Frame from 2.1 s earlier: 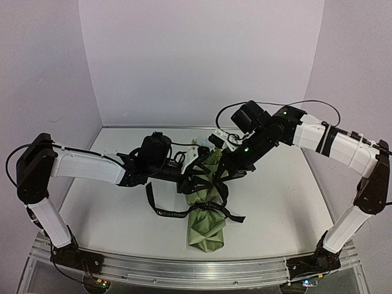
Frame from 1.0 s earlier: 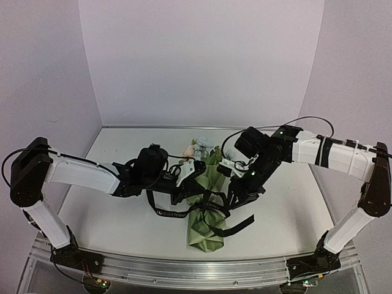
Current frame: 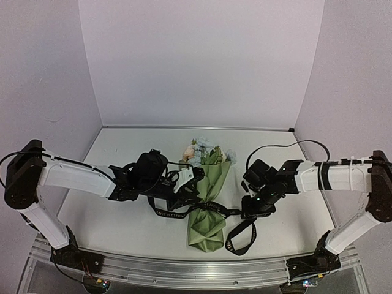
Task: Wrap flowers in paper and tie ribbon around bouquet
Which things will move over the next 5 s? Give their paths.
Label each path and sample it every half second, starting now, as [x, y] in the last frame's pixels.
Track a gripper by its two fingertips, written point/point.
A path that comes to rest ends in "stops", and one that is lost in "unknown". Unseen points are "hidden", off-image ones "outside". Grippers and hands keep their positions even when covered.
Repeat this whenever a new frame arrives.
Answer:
left gripper: [199, 193]/[200, 200] [201, 190]/[202, 199] [202, 187]/[205, 198] [207, 189]/[209, 201] [216, 191]/[217, 204] [222, 193]/[223, 204] [227, 195]/[227, 204] [219, 200]/[219, 203] [212, 198]/[212, 201] stops
right gripper: [241, 214]/[244, 216] [241, 212]/[244, 215] [241, 211]/[244, 214] [229, 205]/[232, 207] [222, 200]/[225, 202] [223, 200]/[225, 201] [225, 200]/[228, 202] [233, 211]/[237, 213] [232, 210]/[237, 212] [227, 209]/[231, 212] [228, 212]/[231, 214]

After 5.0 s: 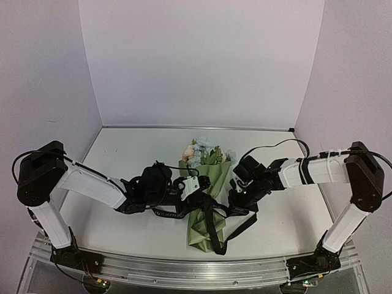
black ribbon with gold lettering: [207, 219] [206, 212] [206, 211] stops
left gripper: [211, 197]/[211, 200] [220, 179]/[220, 182] [212, 182]/[211, 185] [203, 185]/[202, 188] [194, 188]/[193, 192] [193, 185]/[193, 191] [195, 179]/[197, 189] [201, 181]/[203, 192] [206, 184]/[208, 192] [209, 187]/[209, 191] [204, 188]/[204, 191]
right gripper: [228, 212]/[231, 214] [232, 209]/[235, 210] [227, 195]/[229, 196] [224, 190]/[226, 191] [221, 185]/[223, 186] [217, 181]/[219, 182] [213, 177]/[215, 179] [207, 180]/[210, 182] [205, 182]/[208, 184] [210, 184]/[215, 186] [225, 197]/[237, 198]

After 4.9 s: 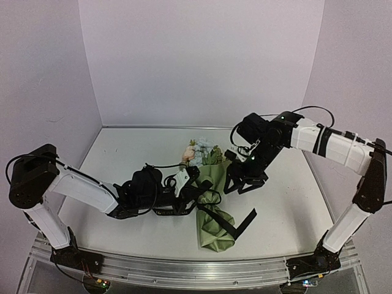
left gripper: [204, 188]/[205, 191] [202, 187]/[203, 190] [200, 188]/[200, 191] [197, 189]/[198, 192] [196, 190]/[197, 193] [197, 196]/[197, 199] [208, 214]/[209, 217] [212, 217]/[212, 224] [206, 208]/[208, 223] [193, 184]/[199, 193] [200, 196]/[203, 204]
right gripper: [225, 192]/[239, 192] [225, 217]/[229, 221] [224, 221]/[228, 223] [225, 219]/[228, 221] [230, 205]/[233, 207] [228, 198]/[232, 200] stops

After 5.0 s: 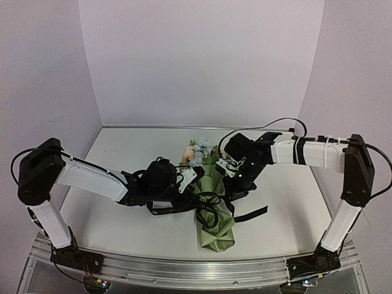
left gripper: [200, 196]/[203, 204] [198, 194]/[201, 202] [202, 194]/[203, 200] [204, 193]/[205, 198] [206, 195]/[206, 200] [208, 198]/[207, 203] [209, 200]/[207, 205] stops
right gripper: [227, 199]/[230, 201] [225, 198]/[228, 200] [221, 198]/[224, 200] [215, 199]/[218, 201] [213, 196]/[216, 198] [213, 196]/[216, 197] [215, 196]/[219, 198] [218, 196]/[222, 198] [220, 193]/[225, 196] [218, 192]/[223, 194] [217, 195]/[220, 197]

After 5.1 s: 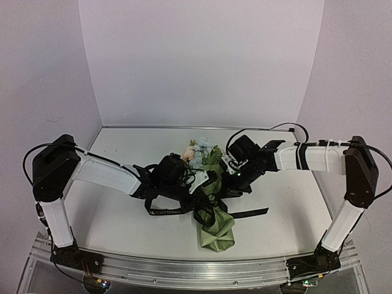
left gripper: [209, 202]/[207, 206] [209, 192]/[206, 200] [213, 190]/[209, 196] [212, 192]/[207, 199] [210, 194]/[205, 202] [207, 195]/[202, 205] [204, 195]/[199, 207] [201, 195]/[195, 209] [201, 196]/[195, 209] [205, 198]/[199, 210] [209, 199]/[205, 205]
right gripper: [216, 195]/[219, 197] [216, 195]/[219, 197] [216, 195]/[219, 197] [217, 195]/[220, 197] [218, 194]/[222, 196] [217, 196]/[221, 198] [214, 201]/[217, 203] [211, 205]/[214, 208] [210, 205]/[212, 208] [211, 204]/[215, 208] [218, 198]/[222, 202]

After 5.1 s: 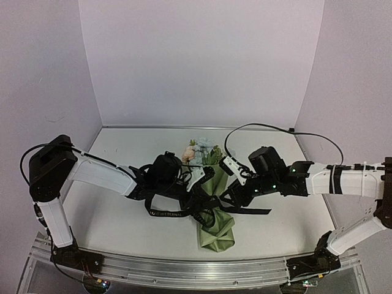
left gripper: [209, 200]/[206, 205] [214, 204]/[213, 208] [213, 205]/[211, 209] [212, 206]/[209, 210] [210, 206]/[207, 210] [208, 206]/[206, 209] [206, 204]/[204, 207] [202, 200]/[200, 203] [201, 197]/[199, 200] [199, 193]/[198, 196] [198, 190]/[197, 193]
right gripper: [219, 197]/[223, 200] [224, 208]/[224, 223] [218, 213]/[221, 228] [212, 218]/[217, 233] [205, 221]/[210, 232] [203, 222]/[207, 230] [204, 219]/[207, 223] [205, 212]/[207, 216] [207, 207]/[210, 211] [215, 207]/[217, 210] [221, 206]/[222, 209]

